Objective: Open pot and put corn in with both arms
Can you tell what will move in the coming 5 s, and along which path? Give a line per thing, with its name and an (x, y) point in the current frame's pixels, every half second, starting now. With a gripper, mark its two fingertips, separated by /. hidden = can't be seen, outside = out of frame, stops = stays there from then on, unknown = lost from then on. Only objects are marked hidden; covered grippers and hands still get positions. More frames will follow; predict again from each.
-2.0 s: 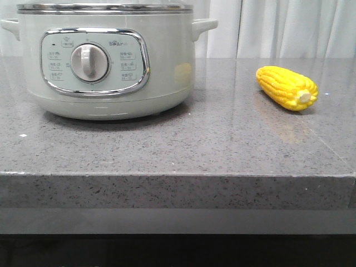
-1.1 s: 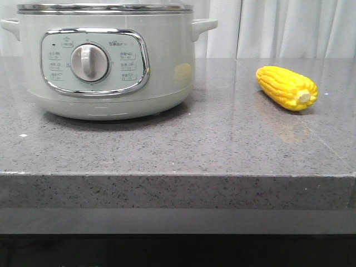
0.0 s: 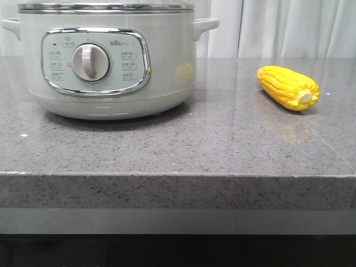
glass pot lid with metal rim: (105, 5) (105, 5) (105, 5) (105, 5) (105, 5) (105, 5) (105, 5) (105, 4) hidden hidden (8, 1)

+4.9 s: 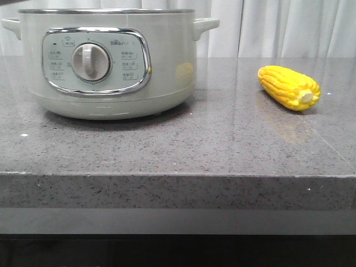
yellow corn cob: (288, 88) (288, 88) (288, 88) (284, 51) hidden hidden hidden hidden hidden hidden hidden
robot's right gripper: outside (330, 42)/outside (271, 69)/(303, 73) (273, 70)/(294, 73) outside (132, 4)/(158, 8) outside outside outside outside outside

